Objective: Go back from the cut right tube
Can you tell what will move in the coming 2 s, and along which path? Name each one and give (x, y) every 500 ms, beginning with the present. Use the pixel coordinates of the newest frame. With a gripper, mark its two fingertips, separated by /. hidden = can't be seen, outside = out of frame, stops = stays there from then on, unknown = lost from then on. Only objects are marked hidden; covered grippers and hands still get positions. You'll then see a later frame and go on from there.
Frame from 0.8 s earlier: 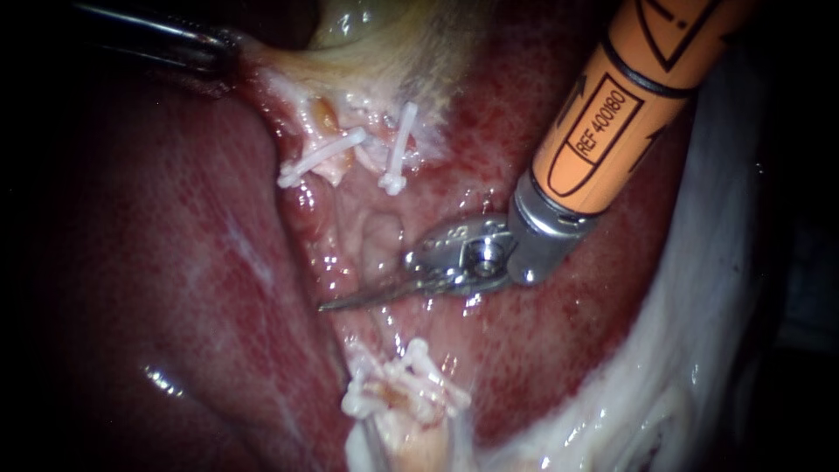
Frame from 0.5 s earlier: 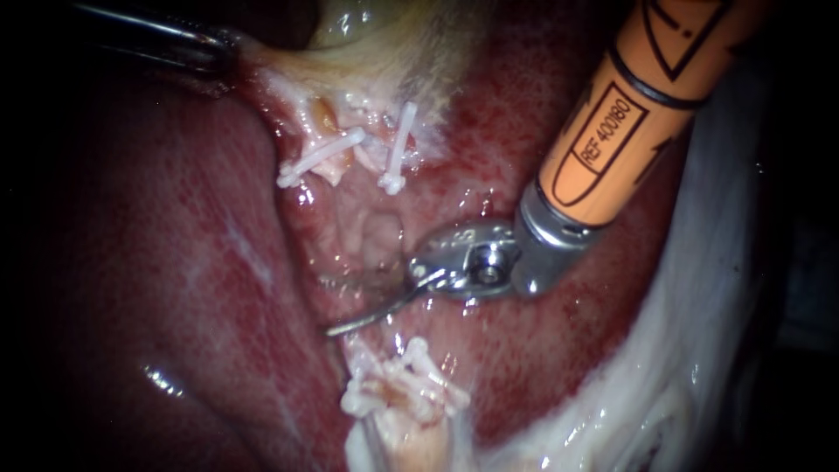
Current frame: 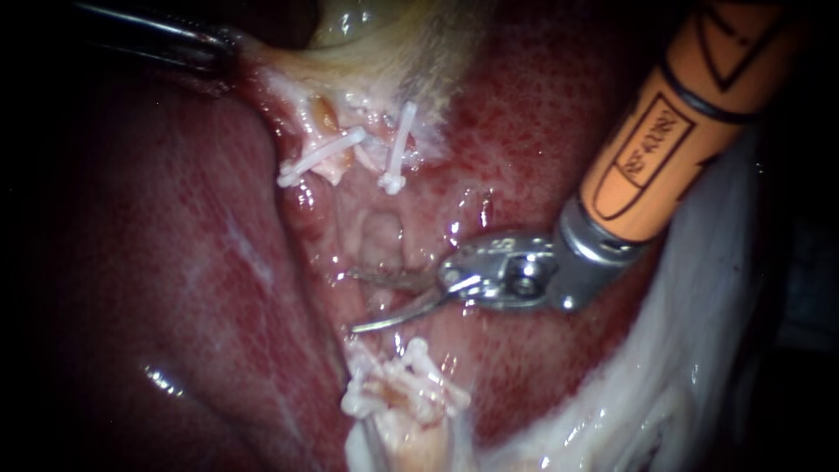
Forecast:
gallbladder with clipped tube stumps: (370, 68) (374, 69) (379, 71) (395, 81) (407, 87)
left gripper: (243, 47)/(239, 66) (250, 48)/(246, 67) (258, 50)/(253, 68) (296, 95)/(290, 114) (324, 125)/(317, 144)
right gripper (scissors): (346, 273)/(349, 330) (436, 255)/(440, 321) (526, 237)/(531, 311) (544, 233)/(549, 310) (543, 234)/(548, 312)

